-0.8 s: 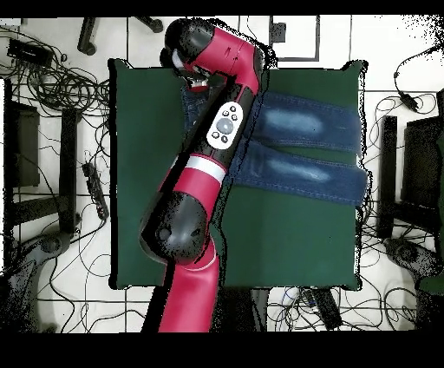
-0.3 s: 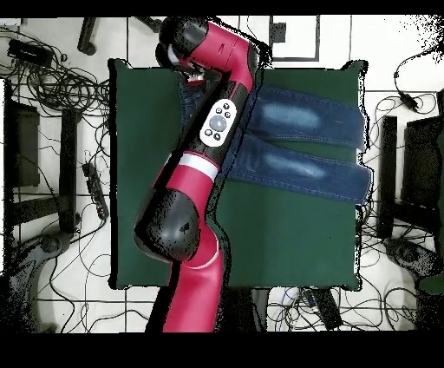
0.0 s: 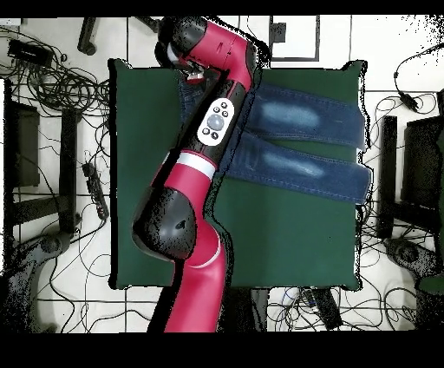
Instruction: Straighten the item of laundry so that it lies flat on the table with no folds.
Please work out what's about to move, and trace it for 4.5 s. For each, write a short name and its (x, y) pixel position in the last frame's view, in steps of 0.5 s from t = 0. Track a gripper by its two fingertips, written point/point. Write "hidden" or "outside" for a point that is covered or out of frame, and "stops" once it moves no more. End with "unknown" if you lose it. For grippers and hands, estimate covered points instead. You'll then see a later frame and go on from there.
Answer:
gripper: (193, 74)/(193, 74) (193, 74)/(193, 74) (188, 66)/(190, 78) (186, 64)/(188, 77) (185, 62)/(187, 76) (180, 61)/(182, 75) (179, 63)/(181, 78) (183, 83)/(186, 97) (201, 93)/(205, 107) (224, 110)/(228, 123)

